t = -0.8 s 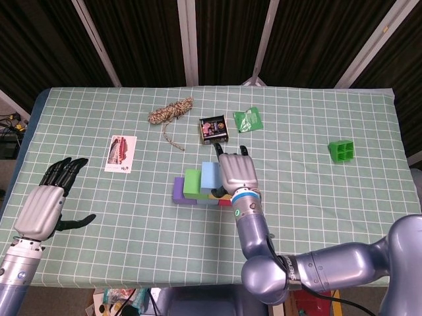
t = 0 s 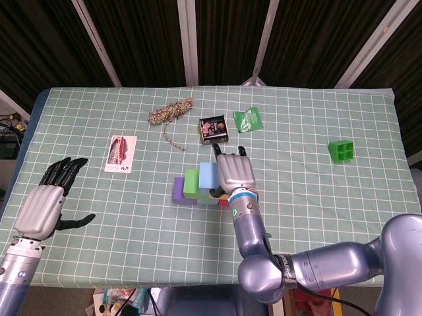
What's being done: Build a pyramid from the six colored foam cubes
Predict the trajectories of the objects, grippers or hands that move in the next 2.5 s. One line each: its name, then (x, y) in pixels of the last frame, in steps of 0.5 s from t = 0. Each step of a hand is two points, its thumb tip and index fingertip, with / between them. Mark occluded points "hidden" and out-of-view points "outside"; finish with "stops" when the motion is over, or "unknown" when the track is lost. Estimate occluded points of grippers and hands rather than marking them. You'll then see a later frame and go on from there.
right robot hand: (211, 191)/(215, 145) (211, 190)/(215, 144) (211, 192)/(214, 147) (210, 194)/(212, 147) (216, 200)/(216, 149) (265, 188)/(272, 135)

